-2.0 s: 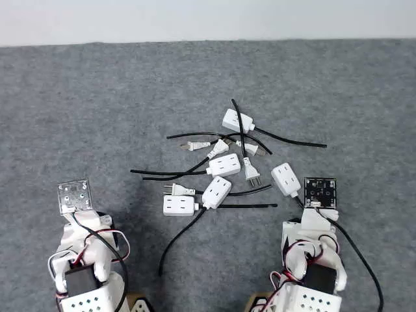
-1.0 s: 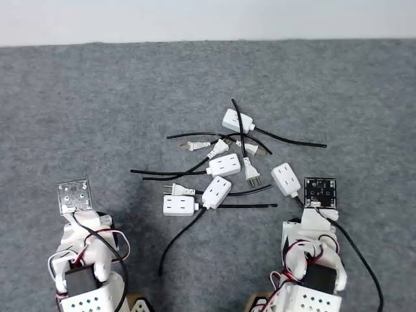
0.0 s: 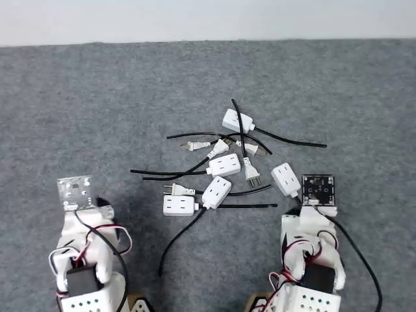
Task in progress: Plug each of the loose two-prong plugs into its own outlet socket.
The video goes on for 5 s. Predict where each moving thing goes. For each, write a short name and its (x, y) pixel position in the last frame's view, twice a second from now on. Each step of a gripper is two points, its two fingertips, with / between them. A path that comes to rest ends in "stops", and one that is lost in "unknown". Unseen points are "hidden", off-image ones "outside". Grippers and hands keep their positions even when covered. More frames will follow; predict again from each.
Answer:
white outlet socket with black cord: (182, 205) (182, 205) (182, 205) (182, 205) (182, 205) (181, 205) (180, 203) (144, 199) (131, 203) (139, 211) (144, 214)
white outlet socket with curved black cord: (215, 194) (215, 194) (215, 194) (215, 194) (215, 194) (215, 193) (216, 192) (239, 208) (247, 213) stops
left gripper: (101, 199)/(95, 200) (139, 194)/(133, 192) (174, 209)/(166, 200) (176, 214)/(172, 196) (177, 217)/(174, 194) (176, 217)/(174, 194) (178, 215)/(172, 194) (152, 204)/(135, 196) (142, 206)/(121, 203) (153, 213)/(128, 210) (144, 206)/(118, 208)
right gripper: (297, 209)/(291, 211) (297, 213)/(291, 214) (302, 215)/(295, 216) (303, 216)/(297, 217) (304, 216)/(297, 217) (304, 216)/(297, 217) (305, 213)/(298, 214) (306, 211)/(299, 212) (306, 210)/(300, 211) (306, 210)/(300, 211) (289, 193)/(282, 194)

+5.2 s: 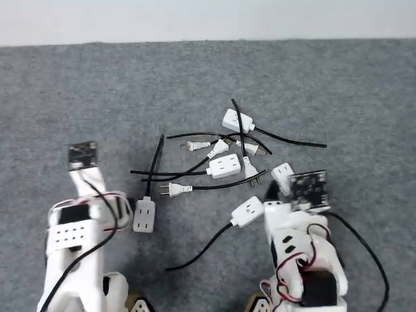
white two-prong plug with black cord: (180, 189) (180, 189) (180, 189) (179, 187) (189, 181) (200, 179) (206, 181) (209, 184) stops
left gripper: (133, 201)/(108, 205) (112, 194)/(90, 203) (100, 192)/(79, 203) (96, 191)/(75, 203) stops
right gripper: (277, 182)/(271, 183) (218, 192)/(216, 203) (194, 186)/(191, 205) (183, 180)/(181, 199) (193, 174)/(189, 188) (206, 170)/(199, 183) (217, 170)/(208, 183) (237, 183)/(227, 197) (260, 205)/(250, 220) (266, 212)/(256, 226) (272, 218)/(262, 232)

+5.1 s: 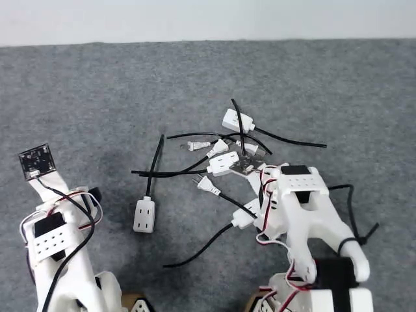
white two-prong plug with black cord: (209, 187) (210, 184) (205, 178) (198, 173) (191, 170) (185, 168) (181, 166) (181, 160) (184, 144) (181, 162) (179, 214)
left gripper: (98, 190)/(77, 201) (98, 190)/(77, 201) (98, 190)/(77, 201) (98, 190)/(77, 201) (98, 190)/(77, 201) (98, 190)/(77, 201) (98, 190)/(77, 201) (98, 190)/(77, 201) (103, 195)/(81, 204) (109, 213)/(88, 211) (112, 222)/(93, 212)
right gripper: (274, 220)/(263, 233) (272, 210)/(265, 219) (243, 183)/(237, 190) (216, 167)/(209, 175) (201, 164)/(193, 173) (187, 160)/(178, 170) (180, 159)/(172, 169) (179, 152)/(171, 161) (183, 135)/(176, 141) (179, 153)/(171, 161) (176, 205)/(168, 213)

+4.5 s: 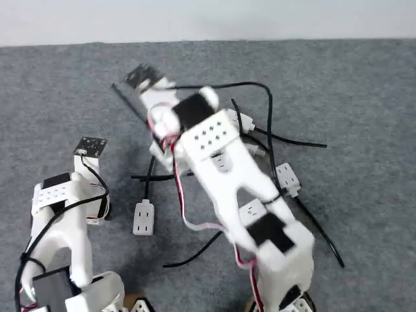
white two-prong plug with black cord: (181, 162) (179, 214) (183, 225) (187, 235) (190, 229) (190, 227) (190, 228) (190, 227) (186, 213) (177, 207) (169, 210)
left gripper: (109, 213)/(88, 211) (112, 222)/(93, 212) (111, 223)/(93, 214) (110, 224)/(93, 216) (105, 233)/(88, 226) (104, 235)/(88, 228) (104, 235)/(88, 228) (104, 235)/(88, 228) (106, 230)/(89, 223) (111, 225)/(94, 218) (118, 227)/(102, 217)
right gripper: (179, 153)/(171, 161) (176, 205)/(168, 213) (178, 209)/(170, 216) (181, 214)/(172, 220) (192, 204)/(178, 212) (199, 212)/(182, 220) (197, 222)/(183, 228) (195, 222)/(184, 227) (192, 210)/(180, 215) (183, 204)/(172, 211) (175, 208)/(165, 215)

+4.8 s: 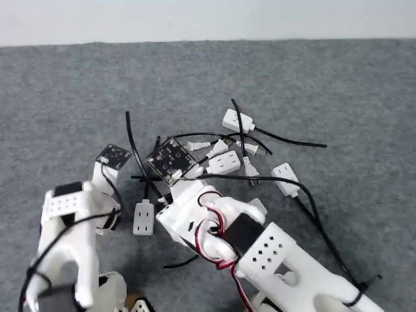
white outlet socket with black cord: (144, 216) (144, 216) (144, 216) (144, 216) (144, 216) (144, 216) (148, 214) (150, 214) (150, 213) (159, 210) (206, 194)
white two-prong plug with black cord: (170, 209) (167, 213) (162, 215) (153, 209) (148, 208) (148, 208) (154, 209) (155, 210) (154, 211) (163, 209) (208, 196)
left gripper: (116, 224)/(98, 215) (122, 231)/(107, 220) (125, 236)/(110, 223) (110, 228)/(93, 222) (99, 223)/(81, 222) (99, 223)/(81, 222) (99, 223)/(81, 222) (92, 216)/(75, 217) (84, 208)/(67, 211) (76, 201)/(60, 206) (78, 200)/(62, 205)
right gripper: (176, 206)/(166, 214) (172, 210)/(163, 218) (167, 212)/(158, 220) (158, 206)/(149, 213) (153, 204)/(144, 212) (153, 205)/(144, 213) (159, 205)/(150, 213) (160, 207)/(150, 214) (160, 208)/(149, 215) (169, 207)/(158, 212) (214, 194)/(203, 198)

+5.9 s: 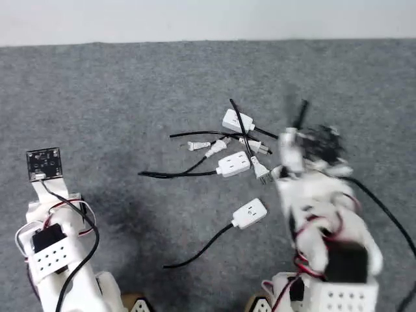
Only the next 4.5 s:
white outlet socket with black cord: (291, 166) (376, 221) (386, 237) hidden hidden hidden hidden hidden hidden hidden
white two-prong plug with black cord: (290, 172) (377, 222) (387, 238) hidden hidden hidden hidden hidden hidden hidden
left gripper: (82, 198)/(66, 202) (138, 200)/(122, 197) (220, 211)/(203, 196) (240, 212)/(226, 198) (255, 230)/(237, 209) (257, 235)/(241, 205) (254, 226)/(242, 205) (252, 224)/(241, 205) (260, 218)/(250, 200) (262, 221)/(252, 202)
right gripper: (296, 172)/(283, 174) (382, 224)/(371, 220) (393, 240)/(382, 235) outside outside outside outside outside outside outside

